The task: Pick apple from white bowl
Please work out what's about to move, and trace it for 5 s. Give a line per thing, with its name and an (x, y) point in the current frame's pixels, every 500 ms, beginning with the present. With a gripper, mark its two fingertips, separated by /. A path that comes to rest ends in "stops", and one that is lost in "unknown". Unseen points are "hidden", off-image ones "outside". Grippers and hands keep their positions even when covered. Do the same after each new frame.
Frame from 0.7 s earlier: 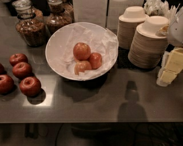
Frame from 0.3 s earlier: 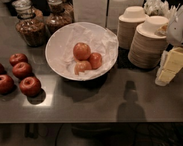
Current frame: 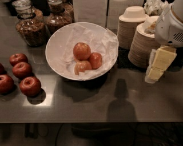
robot gripper with yellow fingers: (150, 82)/(145, 31) (134, 76)/(128, 26) (126, 73)/(121, 24) (115, 69)/(112, 20) (96, 61)/(95, 15) (84, 59)/(85, 16) (81, 64)/(84, 27) (78, 67)/(83, 32) (77, 67)/(82, 36) (76, 65)/(81, 39) (76, 62)/(80, 42)

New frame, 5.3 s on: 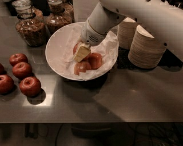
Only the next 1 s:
red apple: (82, 51) (81, 49) (79, 40)
robot gripper with yellow fingers: (76, 60)/(80, 43) (76, 58)/(79, 40) (75, 51)/(75, 30)

